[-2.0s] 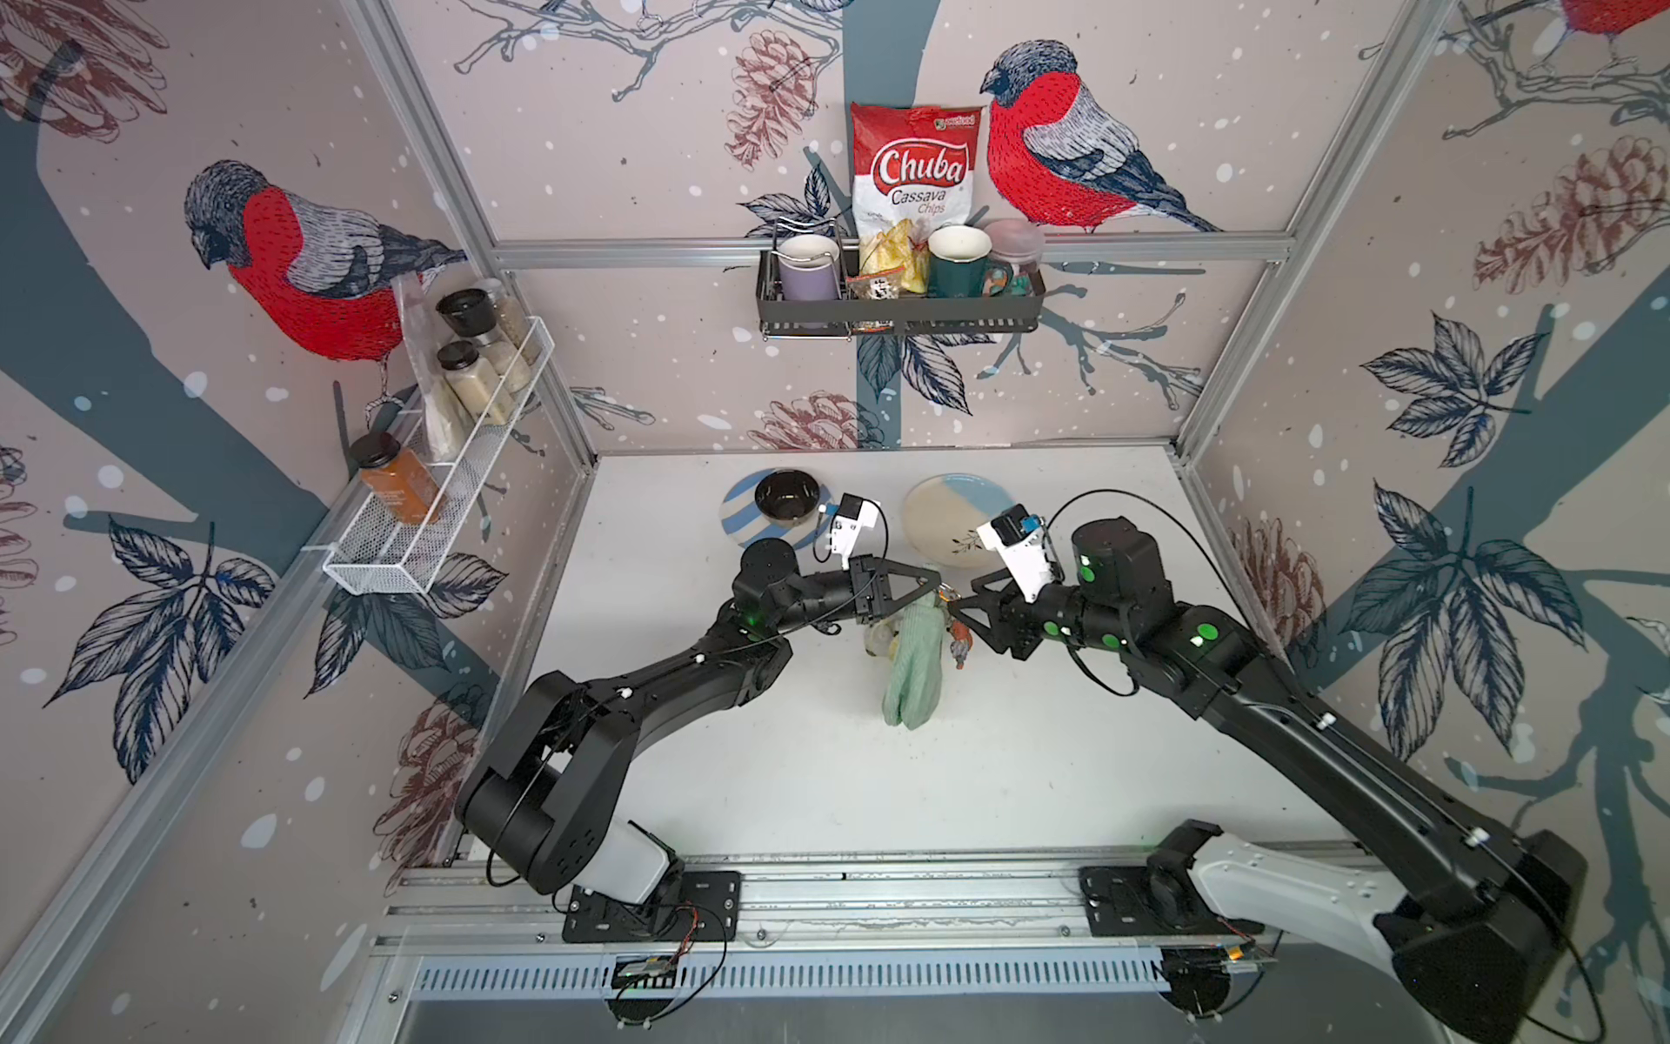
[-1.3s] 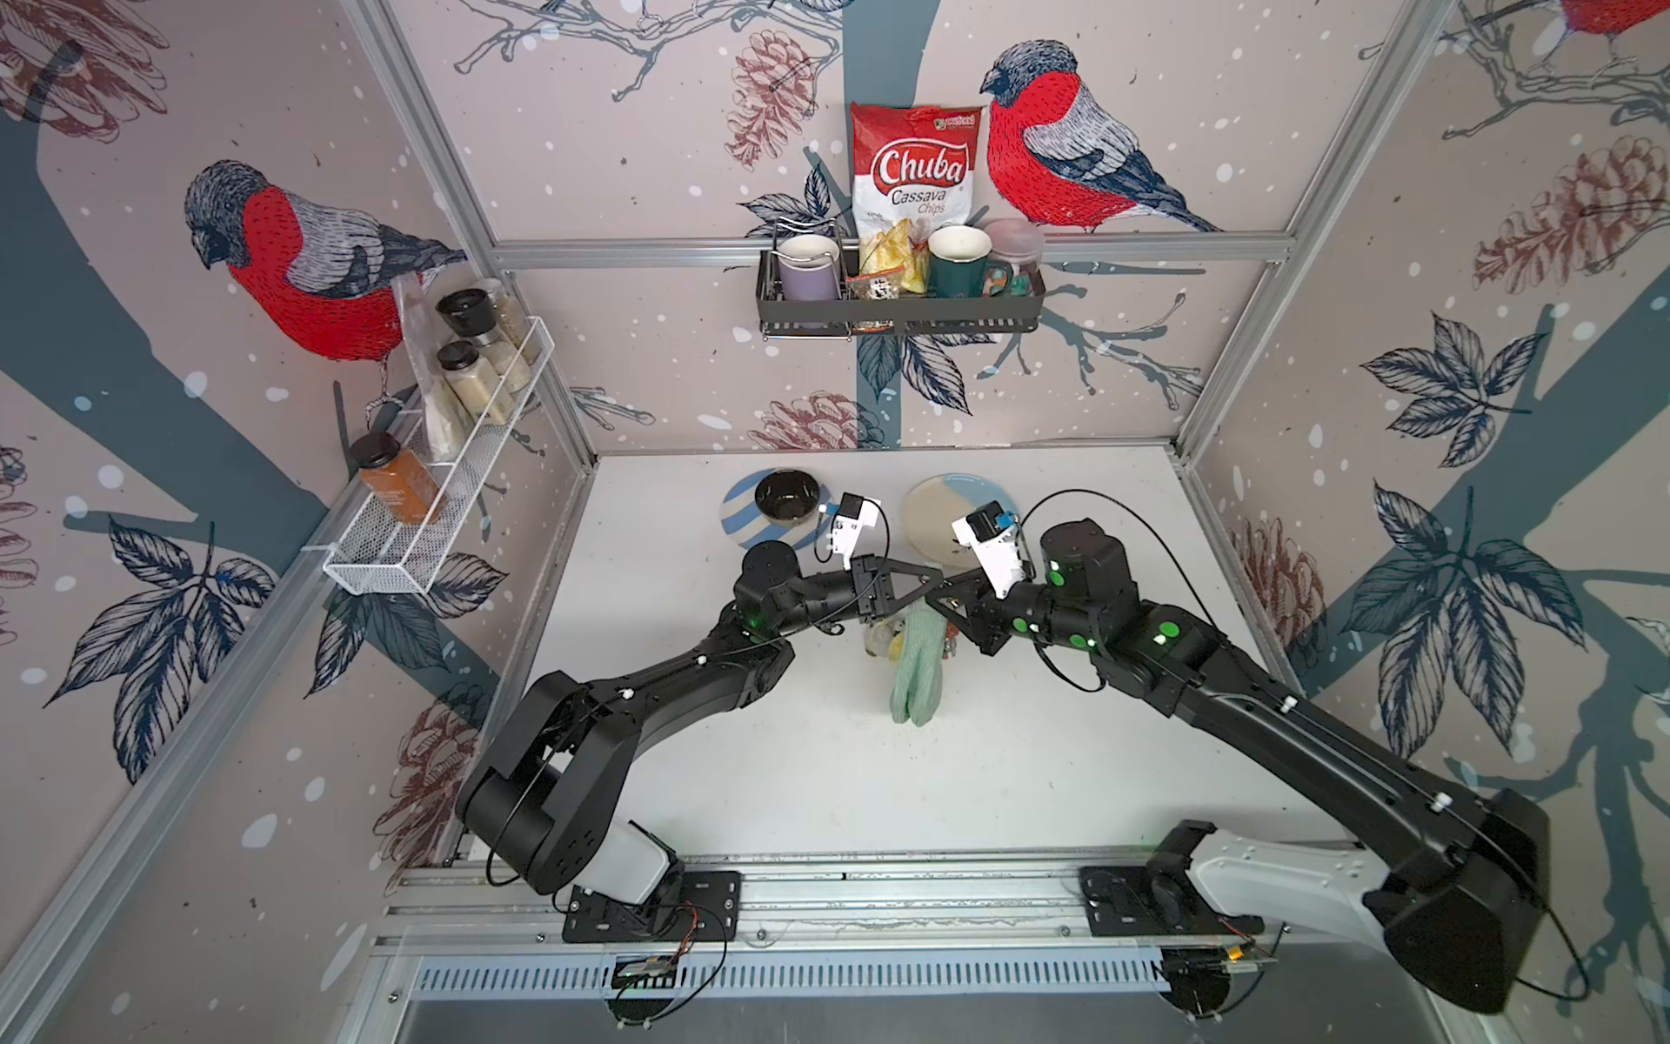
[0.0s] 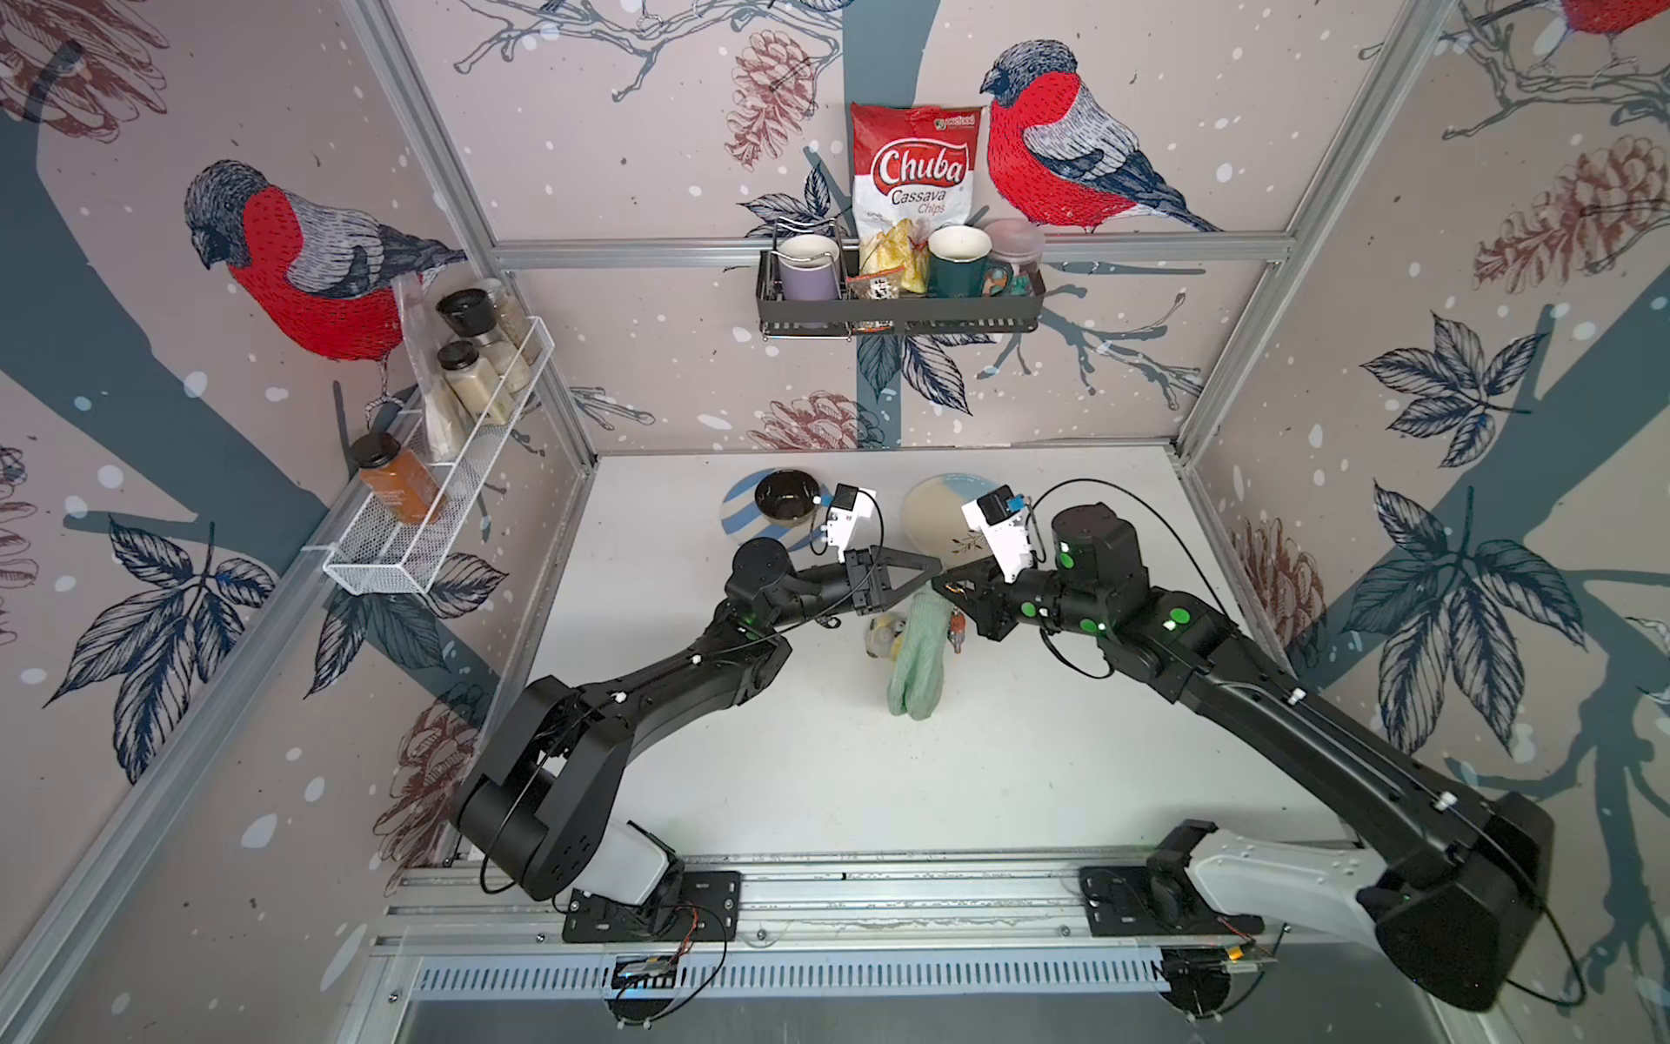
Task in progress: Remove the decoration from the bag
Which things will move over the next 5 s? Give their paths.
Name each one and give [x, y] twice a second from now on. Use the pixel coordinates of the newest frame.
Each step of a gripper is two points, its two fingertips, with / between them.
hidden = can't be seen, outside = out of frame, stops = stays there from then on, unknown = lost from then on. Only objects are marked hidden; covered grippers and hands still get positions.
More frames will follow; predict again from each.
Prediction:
green fabric bag: [918, 652] [900, 660] [900, 666] [905, 645] [903, 629] [937, 592] [934, 616] [929, 639] [937, 634] [939, 629] [939, 618]
small orange keychain charm: [955, 629] [942, 642] [937, 652] [937, 642] [932, 624] [981, 561] [984, 593] [968, 621] [963, 626] [971, 616] [975, 607]
robot's left gripper: [937, 569]/[940, 564] [942, 564]/[942, 563] [932, 569]/[933, 568] [910, 562]/[911, 562] [912, 566]/[912, 566] [899, 582]/[900, 583] [890, 552]/[914, 557] [930, 572]/[948, 575] [934, 564]/[935, 564] [930, 586]/[931, 587] [929, 588]/[931, 588]
robot's right gripper: [934, 583]/[938, 580] [924, 596]/[928, 593] [922, 602]/[926, 601] [933, 579]/[935, 580] [931, 569]/[933, 571] [971, 532]/[973, 535] [963, 556]/[966, 556] [949, 577]/[952, 576] [943, 571]/[945, 571] [947, 560]/[949, 562] [960, 550]/[961, 552]

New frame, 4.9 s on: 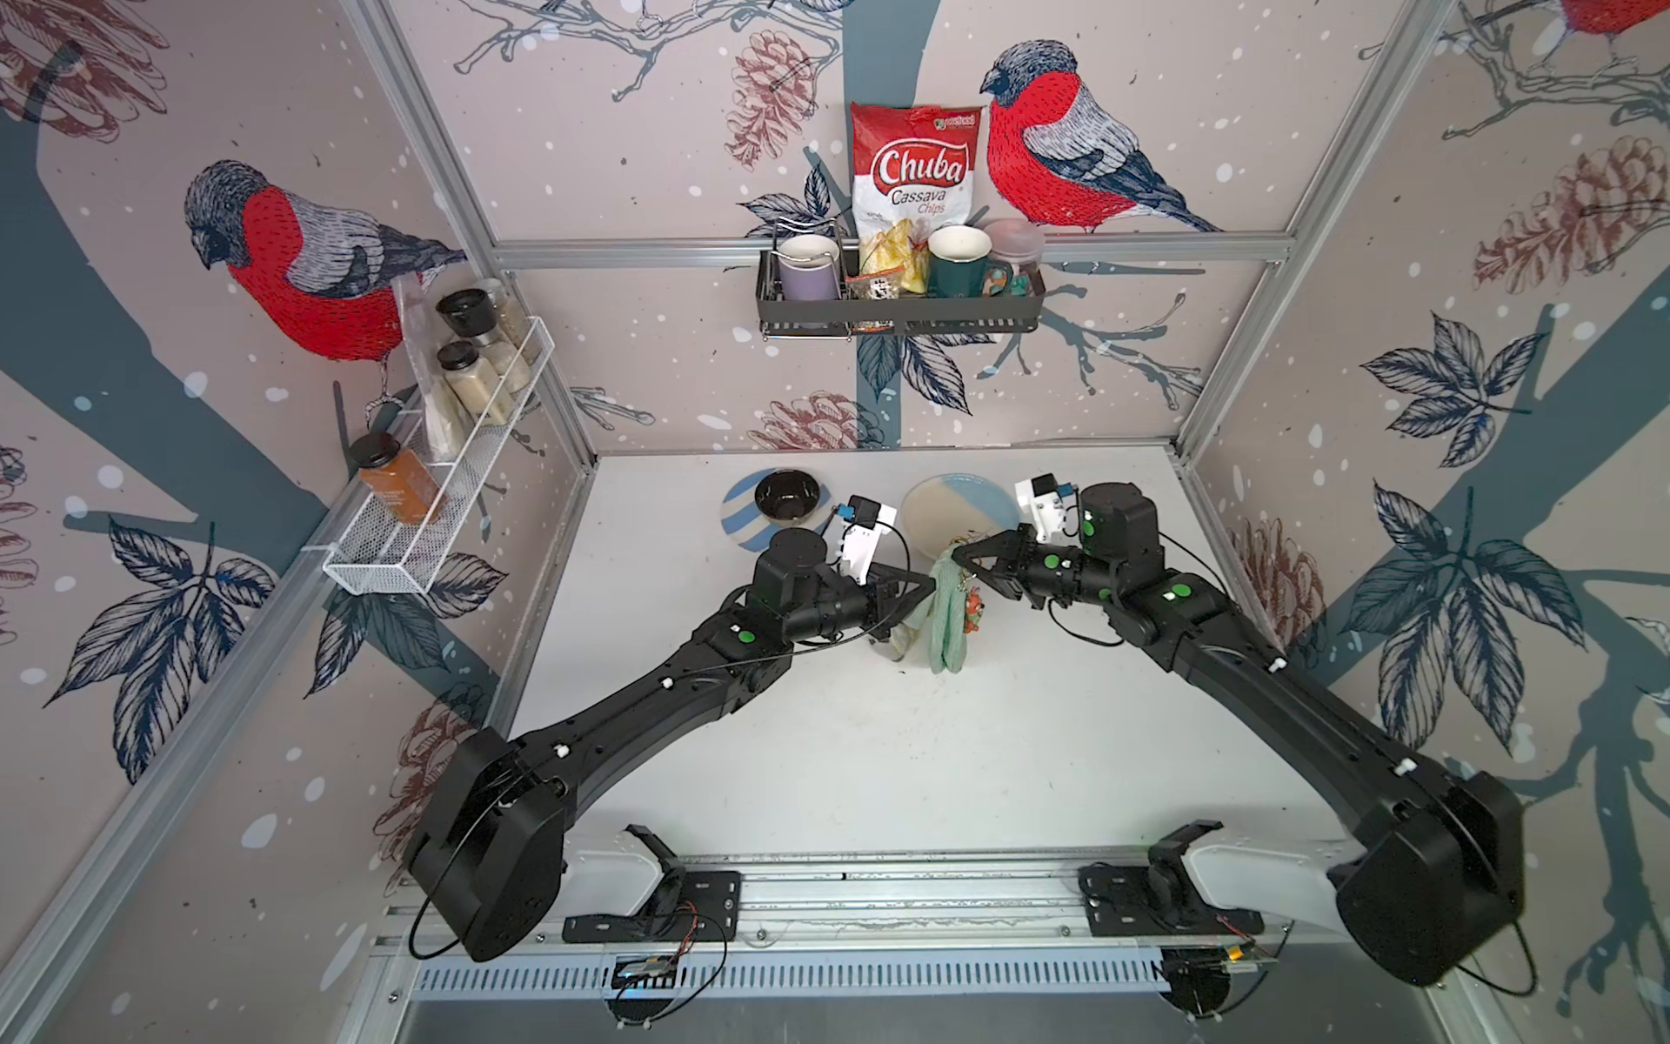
green fabric bag: [942, 611] [930, 636] [958, 662] [1004, 659] [1005, 644] [1023, 653] [1018, 644] [1022, 640] [1017, 645] [1008, 662] [968, 646]
small orange keychain charm: [973, 603] [980, 617] [1014, 632] hidden hidden hidden hidden hidden hidden hidden hidden
grey and yellow plush charm: [895, 639] [885, 641] [881, 648] [884, 650] [885, 641] [891, 644] [895, 643] [909, 631] [918, 610] [930, 579] [937, 543]
robot's left gripper: [933, 584]/[934, 585] [886, 603]/[887, 603] [931, 613]/[932, 614] [1017, 616]/[1018, 616] [944, 547]/[986, 555] [908, 568]/[952, 578] [928, 601]/[956, 603] [892, 611]/[934, 618] [902, 626]/[912, 630] [907, 574]/[910, 575] [918, 539]/[920, 540]
robot's right gripper: [957, 554]/[959, 556] [967, 526]/[969, 527] [1018, 607]/[1021, 608] [1063, 633]/[1076, 638] [1088, 584]/[1134, 601] [1034, 574]/[1088, 580] [997, 631]/[1039, 633] [971, 626]/[1017, 626] [985, 629]/[1031, 631] [985, 602]/[1026, 597] [992, 606]/[1010, 600]

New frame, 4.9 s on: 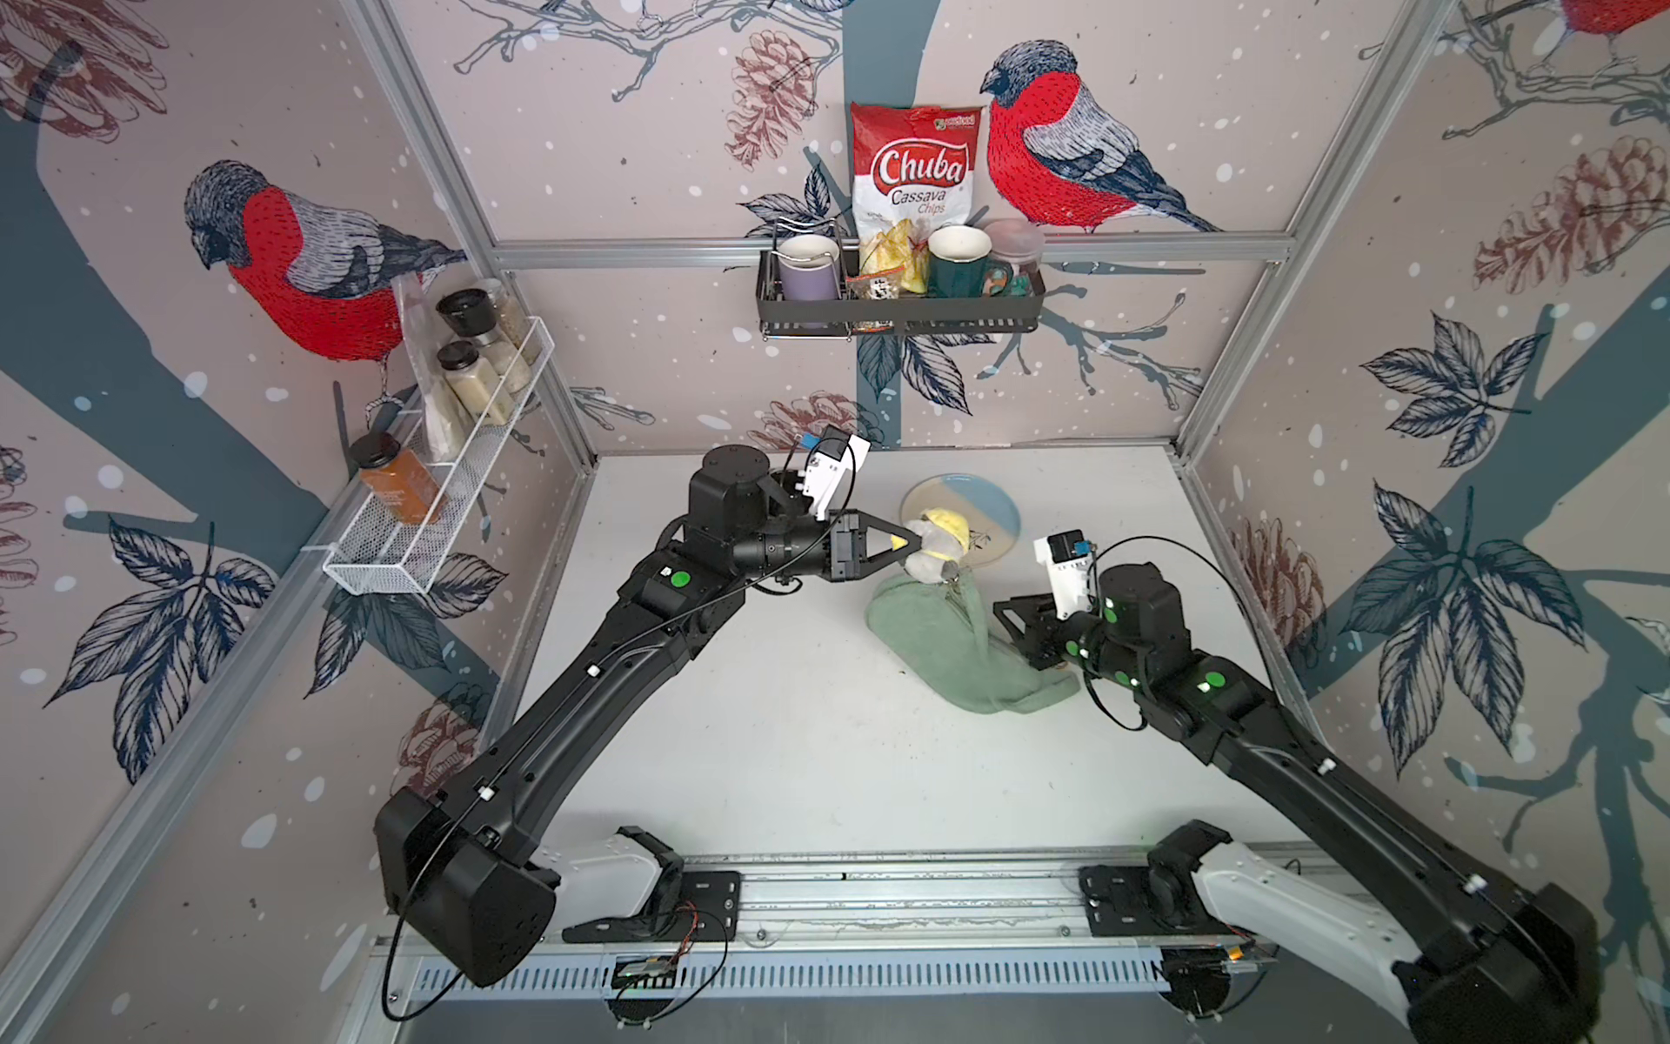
green fabric bag: [968, 642] [965, 671] [963, 666] [943, 653] [901, 642] [903, 642] [938, 683] [945, 696] [945, 697] [943, 685] [945, 659]
grey and yellow plush charm: [937, 543] [937, 545] [929, 548] [899, 556] [872, 580] [856, 603] [883, 671] [897, 703] [900, 711] [888, 672] [871, 610]
robot's left gripper: [917, 540]/[920, 540] [917, 543]/[919, 543] [909, 546]/[911, 546] [877, 557]/[879, 557] [855, 571]/[858, 571] [841, 601]/[843, 601] [873, 680]/[876, 680] [879, 658]/[922, 661] [810, 733]/[856, 727] [839, 735]/[879, 718] [854, 688]/[884, 674]
robot's right gripper: [995, 608]/[1010, 603] [935, 600]/[970, 579] [938, 575]/[983, 556] [925, 580]/[957, 559] [875, 628]/[920, 606] [918, 608]/[945, 603] [903, 537]/[929, 541] [923, 610]/[967, 615] [890, 714]/[929, 702] [886, 659]/[889, 658] [882, 605]/[885, 605]

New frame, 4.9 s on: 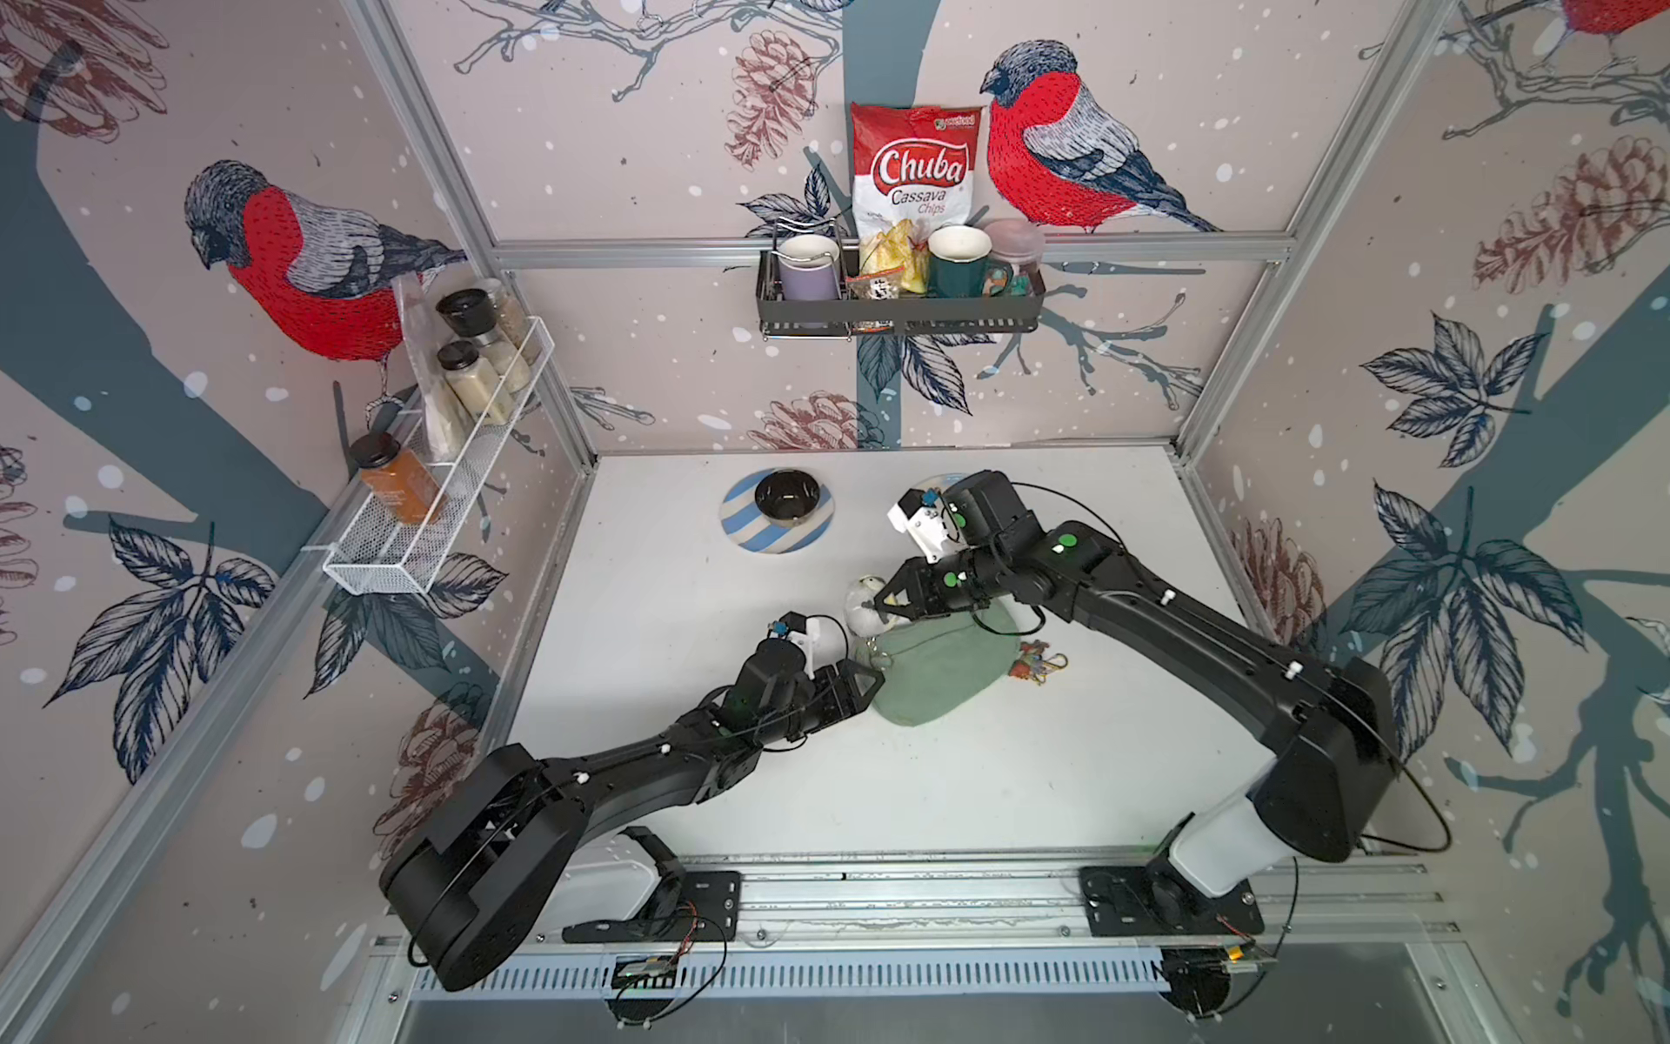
green fabric bag: [945, 658] [945, 664] [929, 626] [903, 602] [920, 620] [923, 617] [914, 618] [905, 624] [901, 621] [887, 638] [879, 651]
grey and yellow plush charm: [869, 606] [879, 626] [906, 662] [914, 679] [888, 686] [889, 678] [889, 673] [879, 675] [891, 671] [898, 678] [900, 686]
robot's left gripper: [851, 693]/[882, 678] [866, 645]/[889, 634] [890, 621]/[892, 620] [873, 613]/[876, 615] [871, 626]/[874, 629] [876, 616]/[879, 619] [874, 606]/[877, 608] [873, 609]/[876, 611] [872, 609]/[875, 611] [867, 616]/[870, 618] [867, 624]/[870, 625]
robot's right gripper: [876, 605]/[879, 605] [891, 621]/[893, 621] [916, 636]/[917, 635] [927, 702]/[929, 700] [928, 686]/[951, 660] [887, 685]/[913, 653] [885, 623]/[919, 599] [868, 627]/[889, 608] [873, 623]/[884, 612] [879, 629]/[885, 621] [871, 643]/[874, 637]

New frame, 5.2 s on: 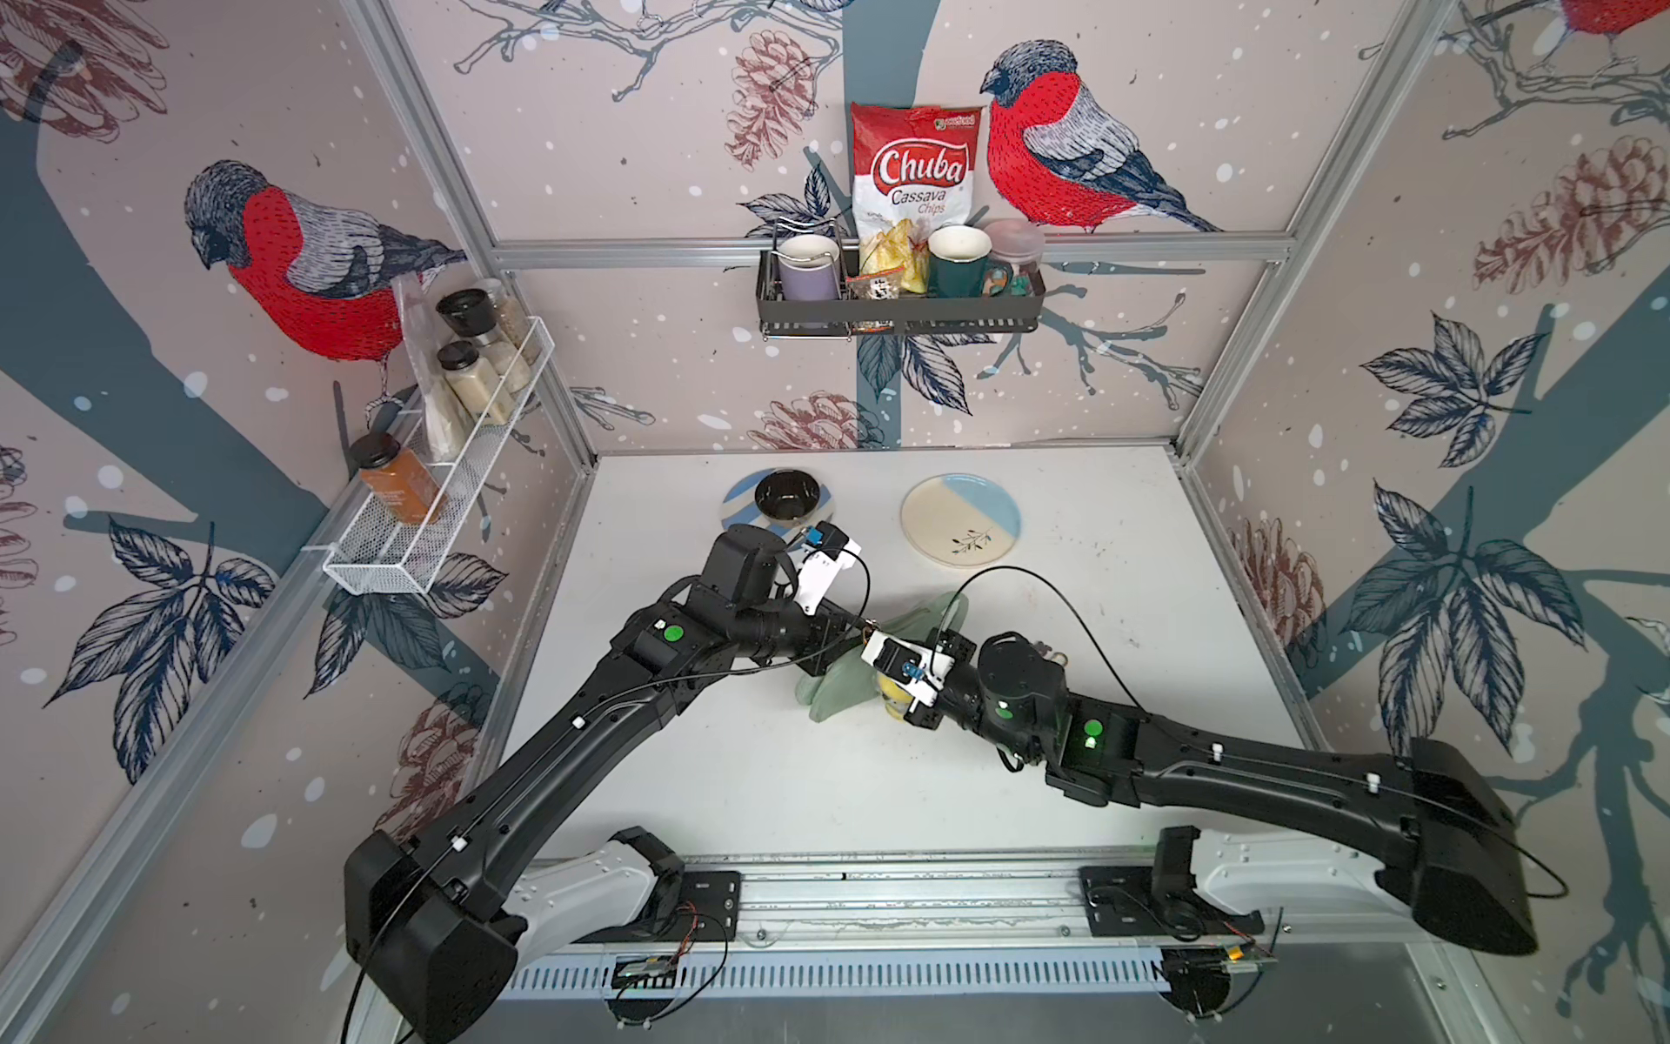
green fabric bag: [877, 655] [861, 650] [869, 634] [893, 627] [908, 629] stops
grey and yellow plush charm: [900, 689] [952, 626] [945, 668] [872, 674] [796, 660] [776, 639] [770, 621] stops
robot's left gripper: [866, 629]/[869, 631] [817, 636]/[821, 637] [806, 617]/[809, 617] [816, 585]/[853, 591] [713, 548]/[763, 540] [708, 562]/[758, 553] [718, 579]/[763, 569] [717, 579]/[762, 569] [644, 594]/[707, 585] [615, 613]/[677, 596] [630, 600]/[692, 587]
robot's right gripper: [871, 644]/[874, 638] [940, 587]/[944, 583] [945, 622]/[950, 622] [907, 626]/[912, 625] [783, 623]/[787, 624] [795, 601]/[828, 608] [892, 611]/[923, 619] [902, 618]/[936, 633] [1125, 580]/[1192, 606] stops

